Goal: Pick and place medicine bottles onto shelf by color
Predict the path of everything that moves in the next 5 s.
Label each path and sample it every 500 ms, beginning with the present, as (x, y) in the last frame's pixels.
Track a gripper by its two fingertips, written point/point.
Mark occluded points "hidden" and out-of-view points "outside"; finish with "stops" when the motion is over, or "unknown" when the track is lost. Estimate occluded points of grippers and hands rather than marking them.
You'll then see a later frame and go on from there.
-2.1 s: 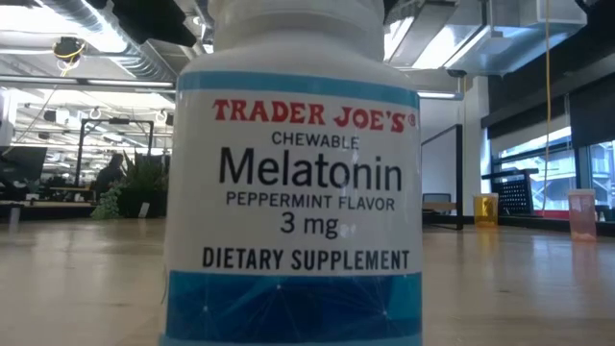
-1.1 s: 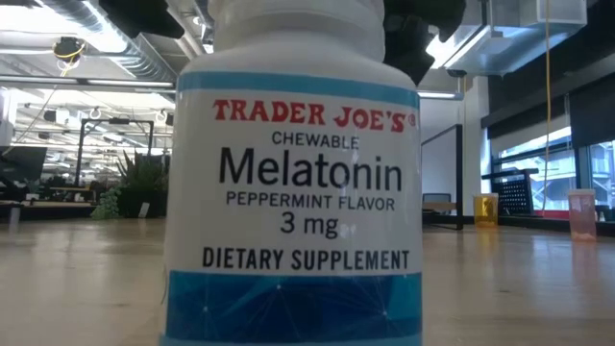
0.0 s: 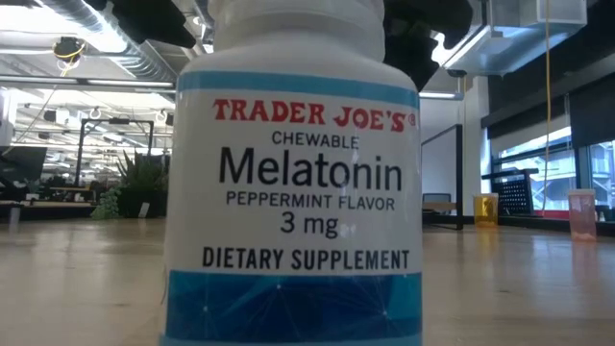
robot's right gripper: (380, 126)/(372, 134) (380, 123)/(372, 132) (390, 143)/(379, 152) (387, 164)/(375, 168) (385, 173)/(375, 176) (383, 178)/(376, 180) (383, 168)/(378, 169) (369, 131)/(368, 133) (364, 138)/(366, 140) (362, 144)/(365, 145) (361, 158)/(364, 159)

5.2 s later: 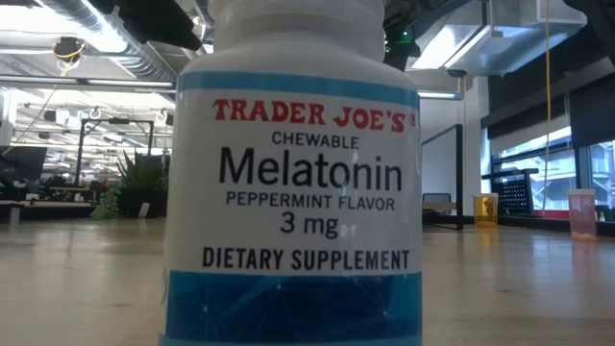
robot's left gripper: (200, 45)/(193, 29) (209, 50)/(211, 38) (209, 50)/(211, 38) (209, 50)/(211, 38) (209, 50)/(211, 39) (209, 51)/(210, 39) (209, 51)/(210, 39) (207, 53)/(208, 42) (206, 54)/(206, 42) (125, 59)/(91, 27) outside
robot's right gripper: (362, 159)/(366, 159) (363, 159)/(366, 160) (358, 157)/(362, 159) (357, 157)/(361, 158) (357, 158)/(362, 157) (357, 157)/(361, 157) (348, 143)/(352, 143) (370, 74)/(372, 78) (446, 21)/(445, 30) outside outside

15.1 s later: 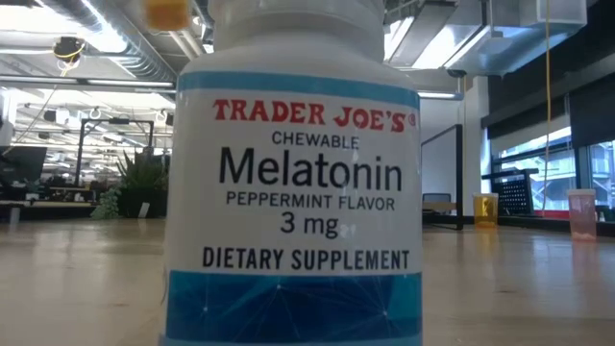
robot's left gripper: outside (246, 49)/(249, 38) (278, 89)/(282, 82) (279, 150)/(283, 147) (280, 160)/(284, 159) (280, 162)/(284, 161) (281, 162)/(285, 160) (282, 172)/(286, 172) (277, 172)/(280, 172) stops
robot's right gripper: outside outside (385, 23)/(387, 29) (391, 41)/(388, 44) (379, 50)/(383, 50) stops

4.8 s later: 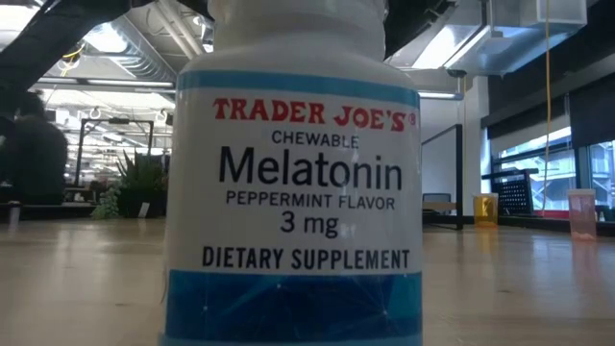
robot's left gripper: (277, 172)/(280, 172) (278, 172)/(282, 171) (278, 172)/(282, 171) (277, 170)/(281, 170) (281, 159)/(285, 162) (278, 146)/(281, 148) (290, 151)/(289, 151) (283, 171)/(284, 170) (269, 170)/(270, 169) (249, 111)/(251, 106) (210, 48)/(203, 29)

